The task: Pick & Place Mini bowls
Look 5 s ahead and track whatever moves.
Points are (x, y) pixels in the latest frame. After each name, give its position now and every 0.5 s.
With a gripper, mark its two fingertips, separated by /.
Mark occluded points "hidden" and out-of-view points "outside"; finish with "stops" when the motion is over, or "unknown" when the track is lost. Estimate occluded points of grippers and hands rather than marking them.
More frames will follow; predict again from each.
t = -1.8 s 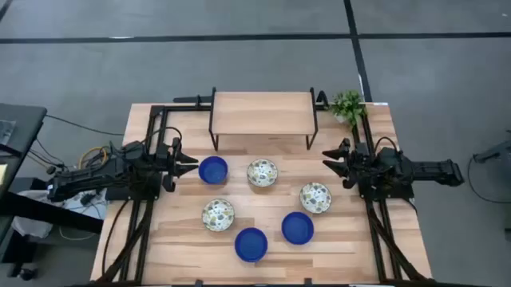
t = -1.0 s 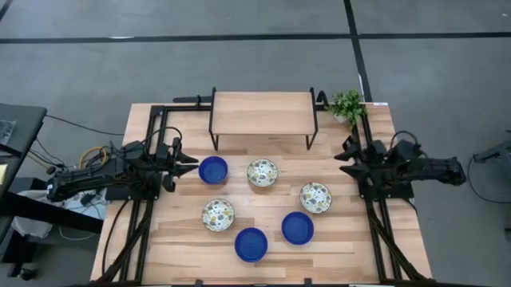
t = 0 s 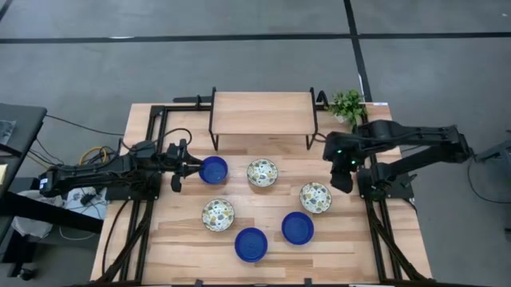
robot's right gripper: (331, 183)/(332, 175) (323, 186)/(325, 178) (320, 191)/(322, 183) (323, 207)/(323, 199) (323, 219)/(321, 212) (324, 213)/(323, 206) (323, 213)/(321, 207) (326, 217)/(323, 211) (322, 216)/(319, 210) stops

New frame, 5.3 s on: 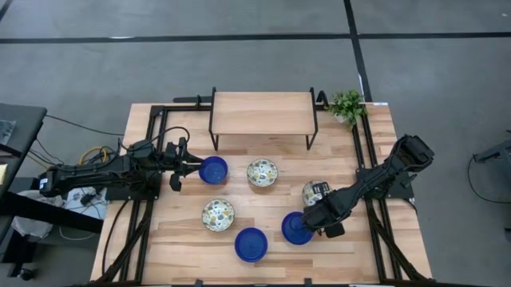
white patterned bowl: (317, 195) (312, 194) (305, 188) (282, 168) (276, 136) (281, 117) (277, 113) (277, 101) hidden hidden hidden
robot's right gripper: (323, 211)/(322, 211) (317, 208)/(317, 208) (309, 202)/(309, 202) (288, 183)/(288, 182) (284, 149)/(284, 149) (288, 131)/(288, 131) (284, 130)/(284, 130) (282, 115)/(282, 115) (291, 114)/(291, 114) (292, 119)/(292, 119) (292, 119)/(292, 119)

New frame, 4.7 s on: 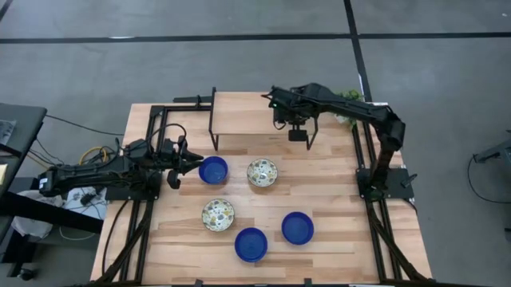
robot's right gripper: (293, 118)/(293, 118) (292, 119)/(292, 119) (289, 121)/(289, 120) (289, 123)/(289, 118) (287, 128)/(287, 118) (290, 138)/(292, 128) (289, 141)/(291, 131) (267, 135)/(270, 125) (244, 124)/(249, 114) (244, 162)/(245, 151) (271, 193)/(272, 183)

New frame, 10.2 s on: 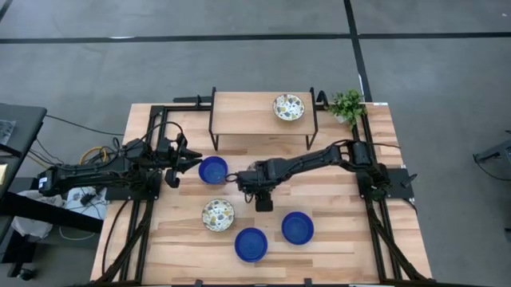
white patterned bowl: (262, 175) (262, 174) (262, 172) (261, 173) hidden (260, 188) (263, 125) hidden hidden hidden hidden
robot's right gripper: (259, 195)/(259, 186) (258, 193)/(259, 187) (258, 187)/(259, 187) (258, 187)/(258, 186) (257, 188)/(257, 188) (269, 203)/(269, 203) (245, 154)/(245, 154) (278, 99)/(278, 99) (295, 96)/(295, 96) (296, 96)/(296, 96) (286, 103)/(286, 103)

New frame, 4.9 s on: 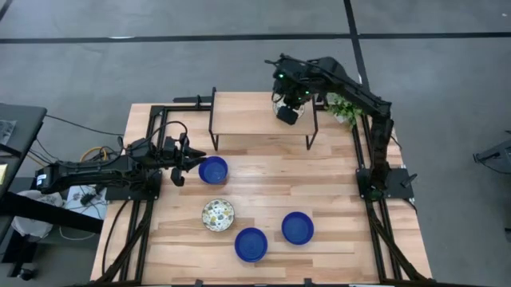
robot's right gripper: (287, 102)/(287, 102) (283, 107)/(283, 107) (281, 111)/(281, 111) (281, 110)/(281, 110) (280, 111)/(280, 111) (282, 112)/(282, 112) (287, 116)/(287, 116) (285, 117)/(286, 116) (285, 119)/(287, 114) (282, 114)/(285, 108) (281, 108)/(284, 104)

